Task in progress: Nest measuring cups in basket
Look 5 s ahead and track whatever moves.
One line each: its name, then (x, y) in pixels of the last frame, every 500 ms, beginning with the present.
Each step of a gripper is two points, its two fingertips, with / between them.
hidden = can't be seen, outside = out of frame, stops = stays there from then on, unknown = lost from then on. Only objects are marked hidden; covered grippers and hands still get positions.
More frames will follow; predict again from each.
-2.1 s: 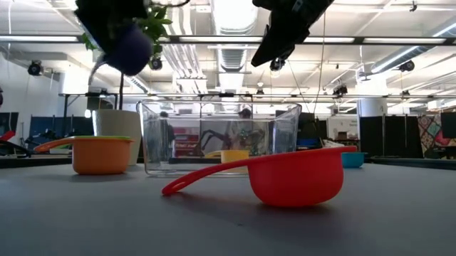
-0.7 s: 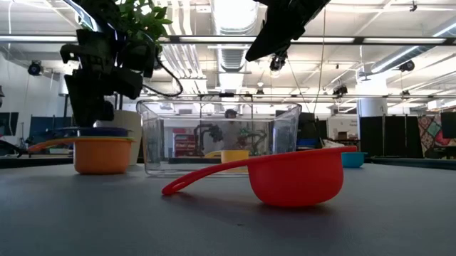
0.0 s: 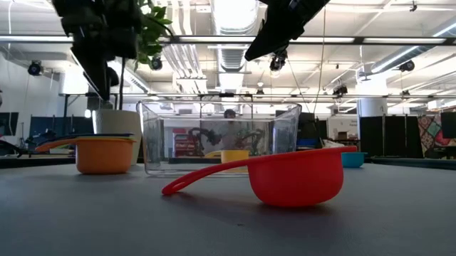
purple measuring cup: (102, 146) (102, 146) (102, 146) (102, 146) (102, 146) (102, 146) (102, 146) (113, 146) (123, 146) hidden hidden
orange measuring cup: (100, 154) (100, 154) (100, 154) (100, 154) (100, 154) (100, 154) (100, 154) (112, 154) (123, 154) (123, 151) (121, 148)
green measuring cup: (101, 150) (101, 150) (101, 150) (101, 150) (101, 150) (101, 150) (101, 150) (113, 150) (123, 150) hidden hidden
clear plastic bin: (219, 138) (219, 138) (219, 138) (219, 138) (219, 138) (219, 138) (219, 138) (219, 138) (220, 138) (224, 138) (229, 138)
robot's left gripper: (105, 100)/(101, 92) (94, 106)/(88, 97) (91, 119)/(80, 111) (77, 125)/(62, 116) (85, 137)/(65, 131) (83, 142)/(60, 129) (74, 152)/(54, 143) (83, 153)/(74, 154) (86, 153)/(83, 155) (83, 154)/(82, 154) (82, 153)/(82, 153)

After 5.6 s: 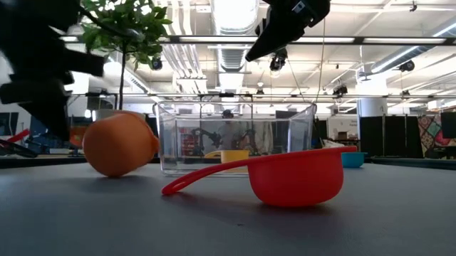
purple measuring cup: hidden hidden hidden hidden hidden hidden hidden (91, 135) (85, 137) (78, 140) (76, 141)
orange measuring cup: (118, 144) (109, 146) (99, 148) (98, 148) (99, 148) (95, 135) (91, 127) (90, 145) (84, 150) (78, 155) (76, 156)
green measuring cup: hidden hidden hidden hidden hidden hidden hidden (91, 140) (85, 143) (79, 147) (76, 148)
robot's left gripper: (65, 138)/(65, 138) (41, 143)/(41, 143) (54, 117)/(45, 120) (71, 148)/(60, 151) (78, 165)/(66, 169) (79, 167)/(79, 167) (70, 126)/(69, 127) (69, 145)/(62, 156) (60, 101)/(34, 124) (74, 48)/(45, 40) (114, 48)/(103, 31)
robot's right gripper: (250, 54)/(249, 55) (245, 44)/(244, 45) (244, 42)/(244, 43) (246, 44)/(245, 45) (244, 42)/(243, 42) (244, 42)/(243, 43) (240, 37)/(239, 38) (240, 37)/(240, 38) (240, 37)/(239, 37) (243, 38)/(242, 39) (247, 64)/(247, 65)

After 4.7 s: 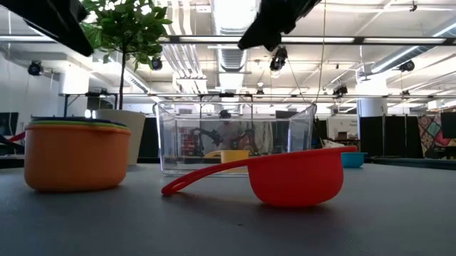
robot's left gripper: (90, 51)/(67, 33) (121, 48)/(112, 33) (122, 59)/(119, 48) (122, 57)/(119, 49) (119, 78)/(117, 70) (126, 66)/(122, 56) (127, 70)/(122, 59) (129, 74)/(125, 63) (131, 80)/(127, 70) (131, 79)/(128, 69) (135, 78)/(131, 68)
robot's right gripper: (242, 41)/(242, 43) (251, 81)/(251, 81) (260, 104)/(260, 104) (254, 92)/(254, 93) (241, 117)/(244, 119) (242, 122)/(247, 125) (246, 129)/(251, 131) (247, 131)/(253, 133) (247, 135)/(252, 137) (247, 138)/(253, 141) (248, 140)/(252, 142)

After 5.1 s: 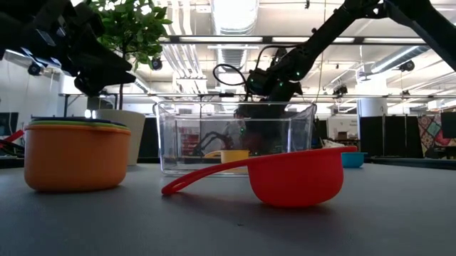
yellow measuring cup: (233, 159) (234, 157) (235, 152) (233, 133) (224, 110) (212, 102) (209, 101) (209, 102) (209, 102) (204, 100) (179, 83)
robot's left gripper: (135, 79)/(131, 69) (135, 81)/(131, 71) (135, 82)/(131, 73) (135, 81)/(132, 71) (148, 59)/(148, 53) (167, 65)/(171, 68) (183, 84)/(188, 91) (187, 92)/(189, 96) (187, 93)/(189, 96) (182, 94)/(183, 97) (162, 69)/(161, 67)
robot's right gripper: (247, 141)/(251, 143) (249, 145)/(252, 147) (249, 145)/(250, 145) (244, 121)/(244, 121) (232, 99)/(232, 99) (222, 93)/(222, 93) (220, 91)/(220, 91) (220, 91)/(220, 91) (220, 92)/(220, 92) (222, 93)/(224, 94) (241, 69)/(243, 71)

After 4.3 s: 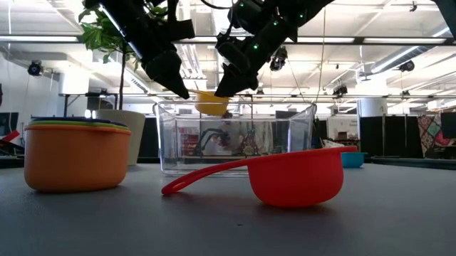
yellow measuring cup: (208, 102) (199, 97) (148, 60) (119, 88) (90, 115) (77, 134) stops
robot's left gripper: (185, 94)/(187, 97) (174, 88)/(175, 89) (123, 65)/(113, 58) (78, 86)/(58, 76) (62, 122)/(36, 116) (61, 121)/(18, 114) (106, 48)/(80, 28) (122, 12)/outside (131, 32)/(117, 19) (130, 49)/(116, 37) (130, 50)/(116, 37)
robot's right gripper: (220, 92)/(221, 92) (233, 85)/(235, 86) (249, 56)/(251, 59) (255, 50)/(257, 54) (255, 55)/(257, 59) (256, 57)/(258, 60) (260, 64)/(261, 66) (265, 73)/(268, 74) (281, 90)/(284, 90) (294, 105)/(298, 105) (294, 128)/(298, 128)

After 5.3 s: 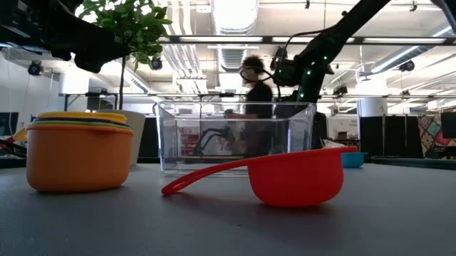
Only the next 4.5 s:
teal measuring cup: (351, 159) (351, 159) (351, 159) (351, 159) (351, 159) (351, 159) (350, 159) (338, 149) (306, 120) (271, 88)
robot's left gripper: (130, 51)/(116, 38) (129, 53)/(115, 41) (129, 53)/(115, 41) (131, 56)/(118, 43) (131, 55)/(119, 42) (131, 55)/(118, 43) (131, 55)/(118, 43) (132, 53)/(121, 37) (140, 40)/(135, 30) (167, 35)/(167, 39)
robot's right gripper: (293, 134)/(297, 134) (297, 136)/(301, 136) (312, 142)/(316, 141) (315, 130)/(319, 130) (336, 127)/(341, 127) (349, 137)/(354, 137) (354, 150)/(360, 150) (344, 148)/(344, 148) (305, 101)/(305, 101) (274, 89)/(274, 89)

